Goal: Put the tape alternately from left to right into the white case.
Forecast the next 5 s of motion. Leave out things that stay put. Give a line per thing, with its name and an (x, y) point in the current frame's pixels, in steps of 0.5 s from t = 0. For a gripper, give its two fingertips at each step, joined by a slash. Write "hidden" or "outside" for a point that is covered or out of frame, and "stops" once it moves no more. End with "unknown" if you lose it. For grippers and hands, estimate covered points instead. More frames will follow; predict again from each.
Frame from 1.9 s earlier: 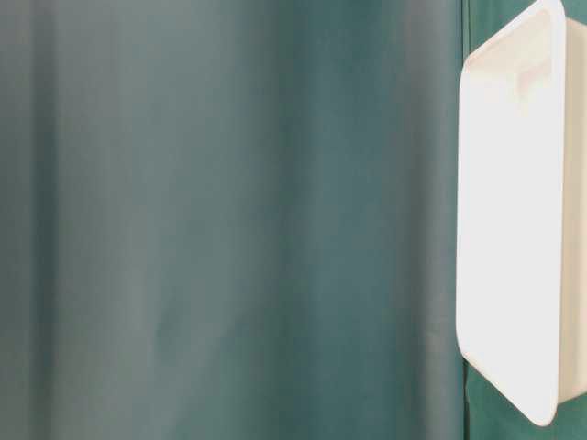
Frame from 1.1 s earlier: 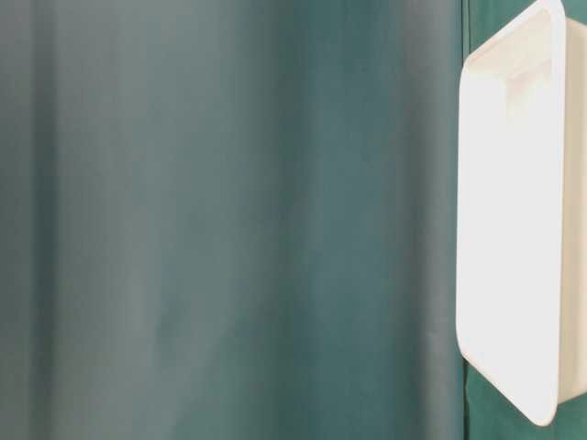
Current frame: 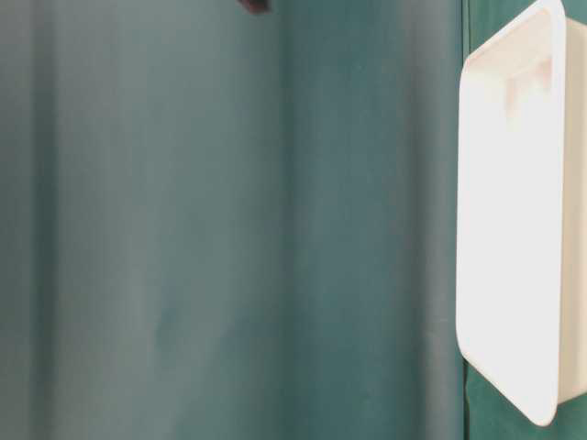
robot's left gripper: outside outside (408, 409)/outside (444, 395)/(467, 437) (450, 395)/(474, 438) stops
robot's right gripper: outside/(270, 9) (327, 5)/(323, 51) (409, 55)/(387, 90) (483, 87)/(446, 115) (487, 90)/(449, 117) (498, 79)/(456, 113) (563, 3)/(501, 76) outside/(537, 41) outside/(568, 5) outside outside

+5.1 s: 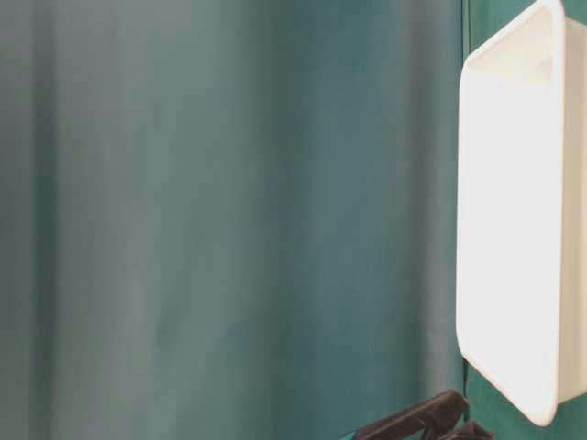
black tape roll: hidden hidden hidden hidden hidden hidden hidden (542, 57) (510, 87) (474, 112) (480, 111)
robot's left gripper: (450, 396)/(474, 438) (455, 399)/outside (458, 402)/outside (460, 403)/outside (468, 410)/outside stops
robot's right gripper: outside outside outside outside outside outside outside outside (530, 83)/(525, 85) (491, 117)/(487, 117) (498, 116)/(493, 115)

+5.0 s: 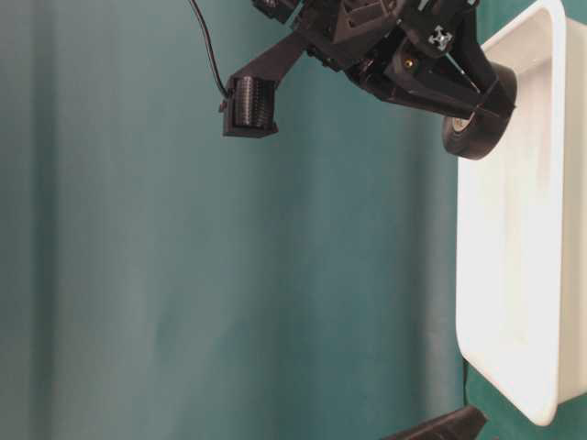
black tape roll: (480, 111) (551, 120) stops
robot's left gripper: (469, 411)/outside (469, 411)/outside (469, 411)/outside (469, 411)/outside (469, 411)/outside (469, 411)/outside (469, 411)/outside (500, 389)/(541, 434) (566, 310)/outside outside outside
robot's right gripper: (498, 116)/(493, 116) (508, 116)/(484, 115) (520, 114)/(478, 112) (526, 112)/(481, 114) (565, 76)/(500, 114) outside/(535, 90) outside/(540, 85) stops

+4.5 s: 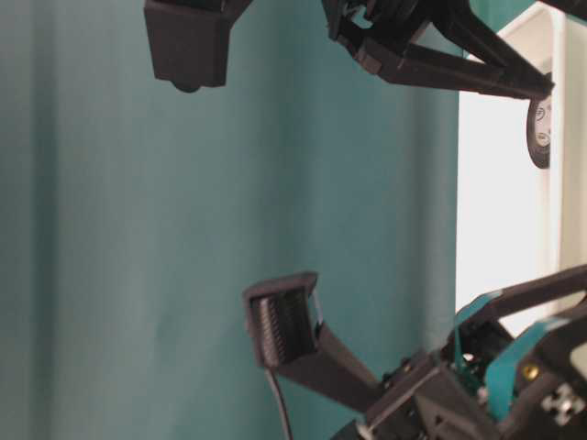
white tape roll: hidden hidden hidden hidden hidden hidden (584, 252) (562, 271) (487, 284) (478, 305) (497, 311)
robot's left gripper: outside outside outside outside outside outside outside (554, 262)/(573, 266) (475, 273)/(488, 274) (473, 299)/(484, 298) (485, 308)/(497, 307)

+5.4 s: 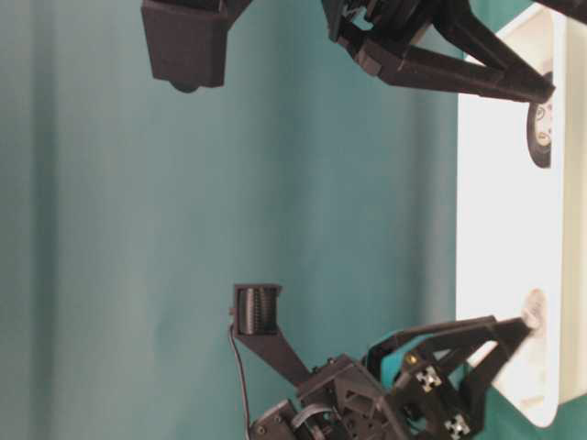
robot's left gripper: (486, 317)/(519, 318) (488, 323)/(532, 325) (488, 342)/(534, 353) (510, 376)/(579, 438) (522, 400)/outside stops
robot's right gripper: outside/(540, 89) outside/(540, 89) outside/(540, 89) outside/(540, 89) outside/(540, 89) outside/(540, 89) outside/(571, 63) outside outside outside outside

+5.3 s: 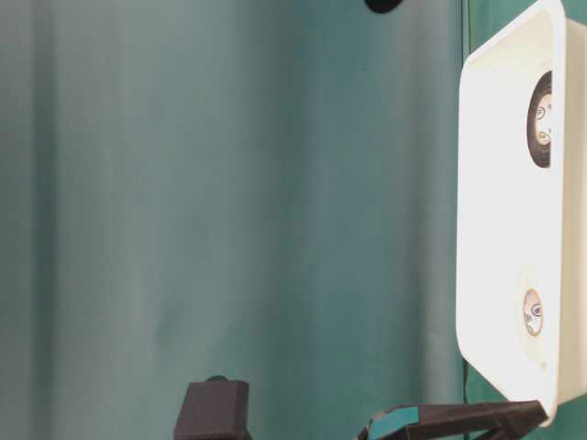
teal tape roll: hidden hidden hidden hidden hidden (578, 123) (539, 152) (500, 182) (468, 206) (486, 206) (517, 211)
robot's left gripper: (530, 403)/outside (534, 406)/outside (533, 405)/outside (535, 406)/outside (538, 409)/outside (540, 411)/outside (536, 406)/outside stops
robot's right gripper: outside outside outside outside outside (568, 119)/(559, 124) (466, 174)/(462, 173) (431, 200)/(428, 197) (448, 205)/(445, 202) (452, 207)/(444, 198) (466, 210)/(440, 181)

